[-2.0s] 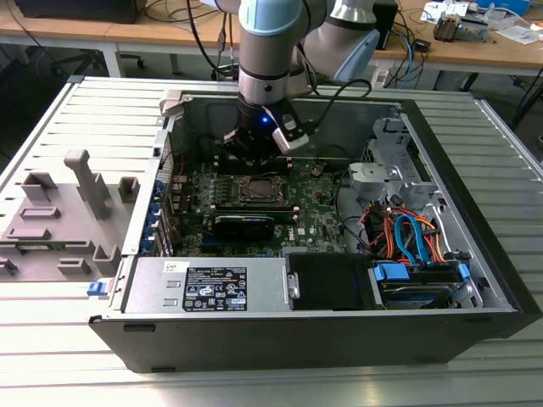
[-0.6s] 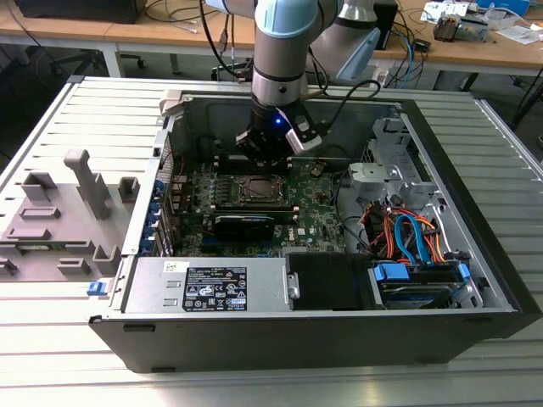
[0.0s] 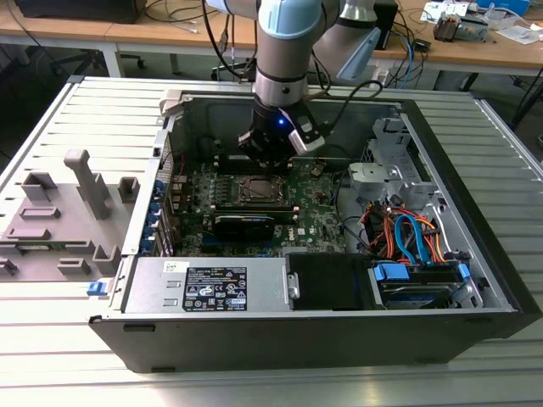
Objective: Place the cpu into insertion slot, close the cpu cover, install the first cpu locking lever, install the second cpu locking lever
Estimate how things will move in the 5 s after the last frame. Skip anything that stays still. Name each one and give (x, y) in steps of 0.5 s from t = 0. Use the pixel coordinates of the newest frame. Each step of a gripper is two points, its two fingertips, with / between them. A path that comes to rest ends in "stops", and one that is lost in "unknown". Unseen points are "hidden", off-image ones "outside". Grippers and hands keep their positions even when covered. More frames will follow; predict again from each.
gripper: (268, 175)/(268, 175) (269, 176)/(268, 176) (271, 176)/(270, 176) (273, 177)/(272, 177) (273, 175)/(273, 175) (274, 170)/(273, 170) (274, 174)/(273, 174) (274, 181)/(274, 181) (275, 186)/(274, 186) (275, 185)/(275, 185) (276, 178)/(275, 178)

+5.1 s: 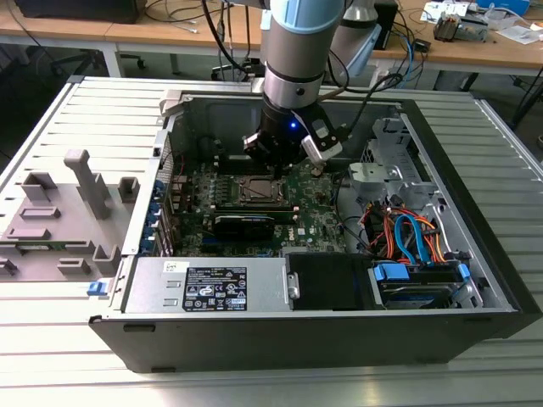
gripper: (276, 178)/(275, 178) (276, 177)/(276, 177) (276, 177)/(276, 178) (276, 178)/(276, 178) (276, 179)/(276, 179) (276, 182)/(276, 182) (277, 184)/(276, 184) (277, 185)/(276, 185) (277, 186)/(276, 186) stops

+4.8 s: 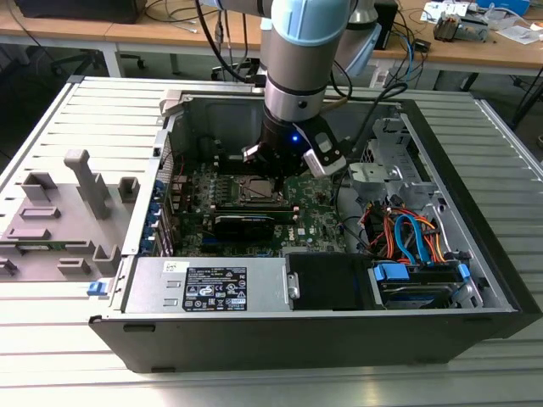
gripper: (277, 189)/(276, 189) (277, 190)/(277, 190) (277, 192)/(277, 192) (277, 193)/(277, 193) (277, 195)/(277, 195) (277, 196)/(277, 196) (278, 198)/(277, 198) (278, 199)/(277, 199) stops

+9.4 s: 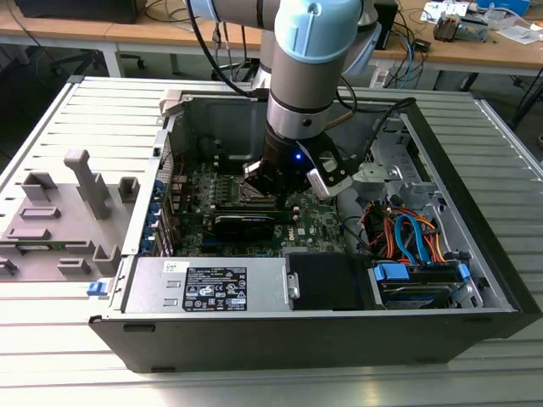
gripper: (280, 204)/(279, 204) (279, 201)/(279, 201) (278, 202)/(278, 202) (277, 202)/(277, 202) (266, 204)/(266, 204) (259, 206)/(259, 206) (252, 206)/(251, 206) (242, 206)/(241, 206) (236, 205)/(235, 205) stops

